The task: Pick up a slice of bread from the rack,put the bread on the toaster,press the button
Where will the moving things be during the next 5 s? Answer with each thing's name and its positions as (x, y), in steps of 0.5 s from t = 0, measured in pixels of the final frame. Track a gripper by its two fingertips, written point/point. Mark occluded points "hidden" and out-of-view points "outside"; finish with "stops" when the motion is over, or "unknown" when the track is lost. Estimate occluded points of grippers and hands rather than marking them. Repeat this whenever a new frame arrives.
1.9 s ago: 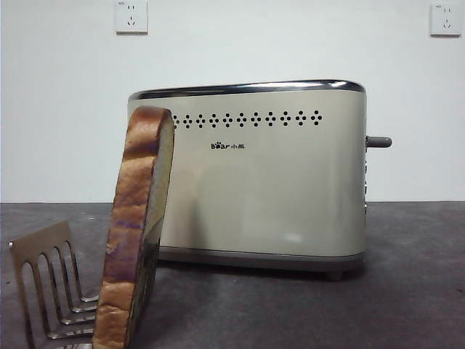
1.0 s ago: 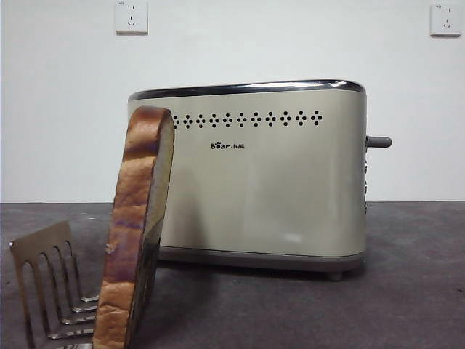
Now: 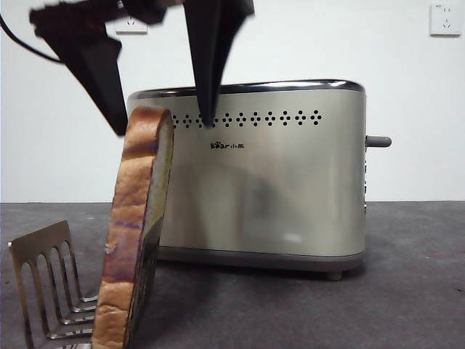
slice of bread: (137, 224) (129, 223) (114, 217) (102, 134) (96, 41) (145, 0) (207, 0) (229, 2) (242, 12) (236, 38) (220, 42)
left gripper: (122, 135)/(209, 127) (128, 169)/(168, 175) (118, 170)/(137, 174) (104, 117)/(126, 116) outside outside outside outside outside outside (212, 18)/(210, 11)

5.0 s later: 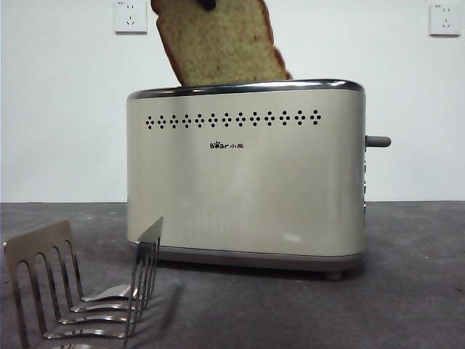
slice of bread: (219, 41) (222, 62) (231, 82) (237, 94) (240, 94) (240, 93) (240, 93) (240, 105) (239, 129) (239, 135) (239, 136)
grey toaster lever: (379, 142) (379, 142) (379, 142) (379, 144) (379, 145) (379, 145) (379, 145) (379, 157) (378, 181) (378, 194) (378, 197)
left gripper: (211, 16)/(209, 9) (220, 58)/(219, 54) (234, 80)/(233, 77) (245, 92)/(243, 89) (250, 44)/(241, 43) outside outside outside outside outside outside
right gripper: outside outside outside outside outside outside (392, 104)/(395, 107) (375, 145)/(378, 148) (376, 171)/(379, 174) (369, 183)/(372, 187) (371, 187)/(374, 190)

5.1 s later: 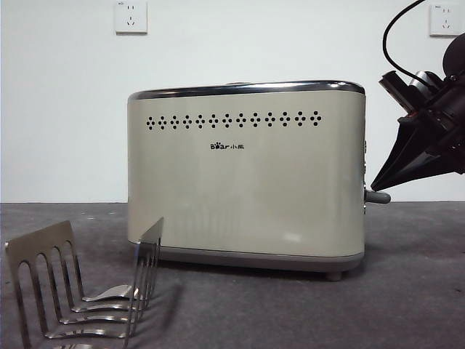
slice of bread: (239, 136) (239, 136) (239, 127) (239, 97) stops
grey toaster lever: (378, 197) (378, 197) (378, 184) (379, 149) stops
right gripper: (371, 187)/(375, 190) (372, 186)/(375, 190) (381, 170)/(385, 173) (395, 89)/(398, 91) (426, 19)/(429, 22) outside outside outside outside outside outside

